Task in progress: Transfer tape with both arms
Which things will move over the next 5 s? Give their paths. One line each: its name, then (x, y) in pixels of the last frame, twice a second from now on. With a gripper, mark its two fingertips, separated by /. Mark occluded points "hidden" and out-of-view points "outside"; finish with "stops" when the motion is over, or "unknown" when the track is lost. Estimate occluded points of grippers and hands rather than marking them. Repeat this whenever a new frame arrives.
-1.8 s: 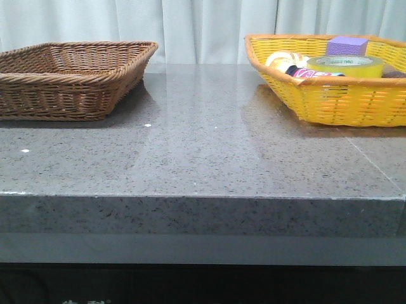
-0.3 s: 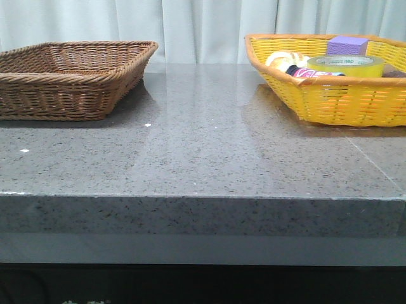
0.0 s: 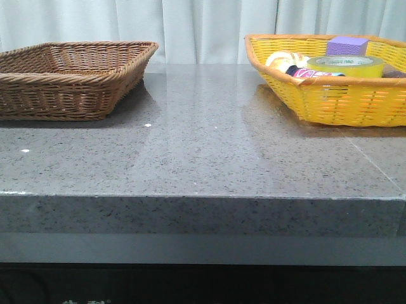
yellow tape roll: (346, 75) (346, 75) (346, 75) (346, 75) (346, 75) (346, 75) (346, 74) (345, 67) (323, 37) (254, 12) (196, 61)
robot's right gripper: outside outside outside outside outside outside (366, 43)/(392, 47) (361, 64)/(376, 66) (368, 26)/(382, 29) outside (215, 35)/(227, 34)

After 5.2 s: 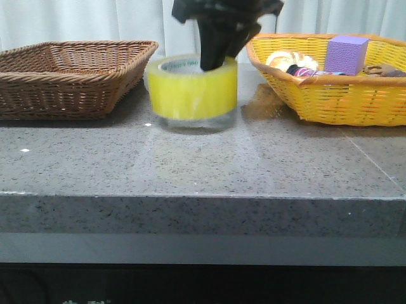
yellow tape roll: (192, 87) (191, 105) (191, 105) (191, 105) (191, 105) (191, 105) (191, 103) (190, 95) (190, 87) (176, 73) (119, 37)
robot's left gripper: outside outside outside outside outside outside (173, 46)/(186, 64) (184, 98)/(195, 115) (189, 112)/(195, 119) (203, 65)/(211, 69) outside
robot's right gripper: (210, 62)/(222, 60) (194, 72)/(218, 69) outside outside outside stops

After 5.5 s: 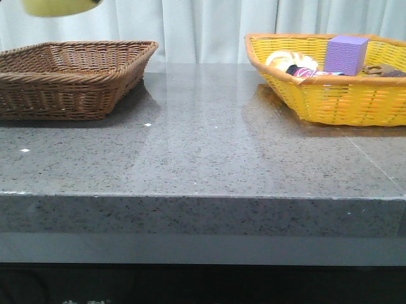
yellow tape roll: (62, 1) (61, 26) (61, 52) (61, 72) stops
robot's left gripper: outside (78, 73)/(89, 75) (76, 53)/(101, 57) outside outside outside stops

